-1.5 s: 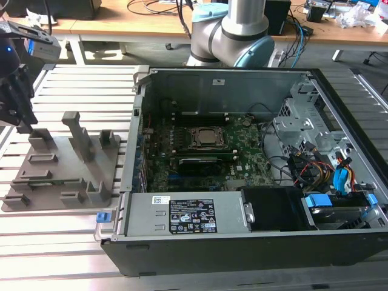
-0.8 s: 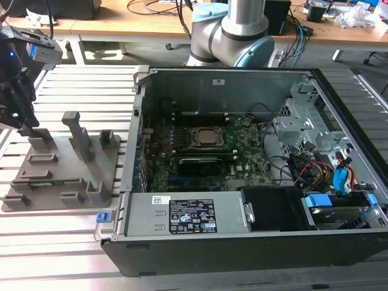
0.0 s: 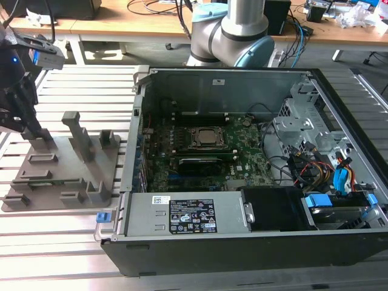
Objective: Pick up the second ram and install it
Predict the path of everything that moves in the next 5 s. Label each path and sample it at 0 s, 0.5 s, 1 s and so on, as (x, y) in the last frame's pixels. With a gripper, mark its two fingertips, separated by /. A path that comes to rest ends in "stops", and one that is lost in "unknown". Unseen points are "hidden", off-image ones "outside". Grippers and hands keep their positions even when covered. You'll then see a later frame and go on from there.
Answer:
gripper: (23, 136)/(19, 144) (25, 138)/(21, 146) (26, 140)/(22, 148) (27, 141)/(23, 150) (29, 144)/(25, 152) (27, 151)/(23, 160) (25, 158)/(21, 167) (26, 162)/(21, 170) (27, 164)/(23, 173) (27, 166)/(23, 174) (28, 169)/(24, 178)

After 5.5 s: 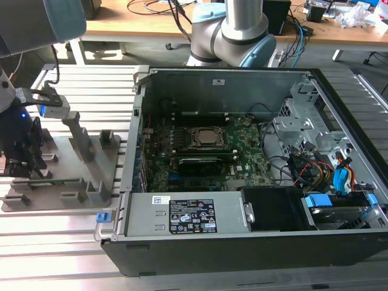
gripper: (29, 174)/(25, 183) (35, 178)/(31, 187) (38, 181)/(35, 190) (42, 185)/(39, 194) (42, 185)/(39, 194) (41, 189)/(40, 190) (41, 189)/(40, 190) (41, 189)/(40, 190) (40, 187)/(39, 189) (38, 185)/(37, 186) (36, 183)/(35, 184)

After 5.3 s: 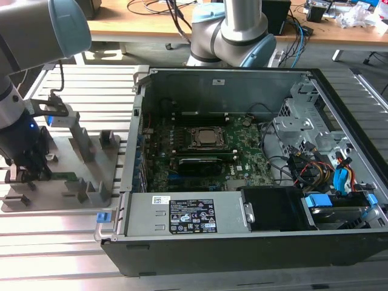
green RAM stick: (42, 176) (41, 175) (39, 173) (38, 171) (37, 169) (35, 168) (33, 165) (31, 162) (28, 158) (25, 154) (22, 150)
gripper: (35, 182)/(35, 184) (35, 181)/(34, 183) (33, 180)/(33, 181) (32, 178)/(31, 179) (30, 176)/(30, 178) (29, 174)/(28, 176) (27, 172)/(26, 174) (25, 170)/(24, 172) (23, 168)/(22, 169) (19, 162)/(18, 164) (15, 158)/(14, 159)

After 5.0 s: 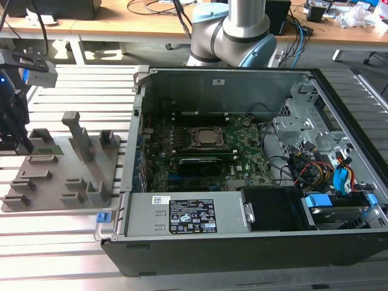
green RAM stick: (22, 150) (20, 148) (18, 144) (15, 140) (10, 134) (6, 128) (2, 115) (1, 105) (5, 106) (27, 106) (50, 106)
gripper: (15, 158)/(14, 159) (11, 154)/(10, 156) (8, 150)/(7, 152) (5, 147)/(4, 148) (2, 143)/(1, 144) outside outside outside outside (18, 114)/(17, 116) (37, 114)/(36, 115)

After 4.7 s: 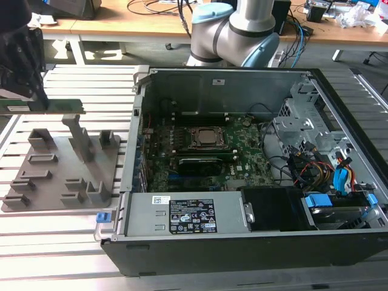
green RAM stick: (35, 106) (59, 106) (79, 106) (102, 106) (124, 106) (145, 106) (165, 106) (181, 106) (202, 105) (217, 101) (228, 95)
gripper: (24, 114)/(23, 115) (48, 114)/(47, 115) (73, 113)/(72, 115) (93, 113)/(92, 115) (115, 113)/(115, 115) (136, 113)/(135, 115) (157, 113)/(157, 115) (171, 113)/(171, 115) (190, 113)/(190, 114) (209, 107)/(209, 109) (220, 101)/(220, 103)

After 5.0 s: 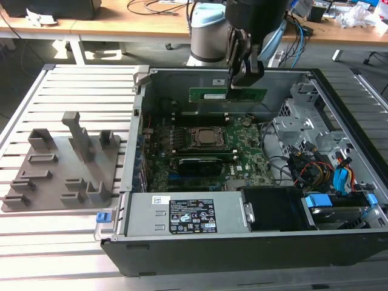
green RAM stick: (228, 95) (228, 101) (229, 107) (229, 111) (229, 112) (228, 114) (228, 115) (228, 116) (227, 120) (227, 123) (227, 124)
gripper: (220, 101)/(220, 103) (221, 107)/(222, 108) (221, 113)/(222, 115) (221, 119)/(221, 120) (221, 120)/(221, 122) (221, 120)/(221, 122) (221, 120)/(221, 122) (221, 120)/(221, 122) (220, 124)/(220, 126) (219, 128)/(219, 129) (219, 130)/(219, 132)

